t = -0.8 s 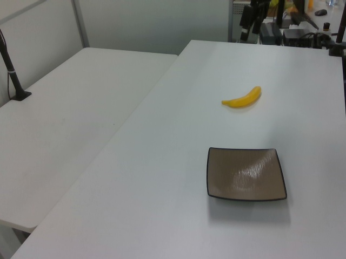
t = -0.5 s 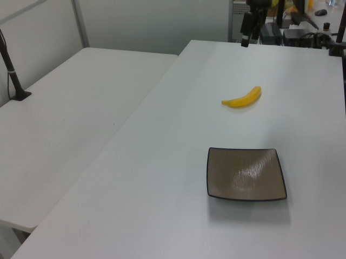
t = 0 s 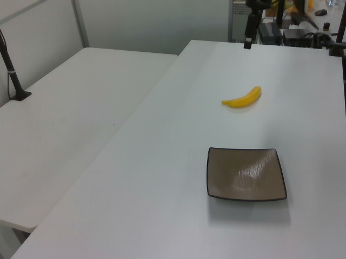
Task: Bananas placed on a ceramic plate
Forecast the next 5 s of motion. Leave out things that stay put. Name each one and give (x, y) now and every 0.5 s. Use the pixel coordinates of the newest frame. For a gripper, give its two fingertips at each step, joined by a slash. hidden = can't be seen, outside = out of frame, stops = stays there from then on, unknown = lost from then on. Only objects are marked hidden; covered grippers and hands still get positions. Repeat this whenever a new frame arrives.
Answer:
yellow banana: (245, 100) (245, 100) (245, 100) (245, 100) (245, 100) (245, 100) (245, 100) (245, 100) (245, 99) (248, 80) (257, 53)
gripper: (252, 42)/(247, 50) (248, 42)/(258, 51) (245, 43)/(258, 52) (241, 52)/(252, 62) (240, 68)/(250, 78) (238, 84)/(249, 95) (239, 94)/(251, 104) (241, 98)/(249, 105) (243, 100)/(248, 104) (246, 87)/(251, 91) (258, 54)/(263, 57)

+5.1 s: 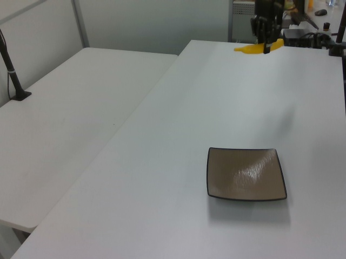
yellow banana: (259, 48) (267, 68) (265, 108) (258, 145) (253, 161) (255, 172) (256, 176) (255, 174) stops
gripper: (261, 51)/(266, 55) (267, 65)/(272, 68) (266, 109)/(270, 115) (254, 149)/(256, 157) (246, 169)/(247, 176) (245, 167)/(247, 179) (244, 160)/(247, 179) (242, 124)/(243, 141) (260, 58)/(254, 71) (267, 39)/(259, 48) (263, 44)/(256, 54)

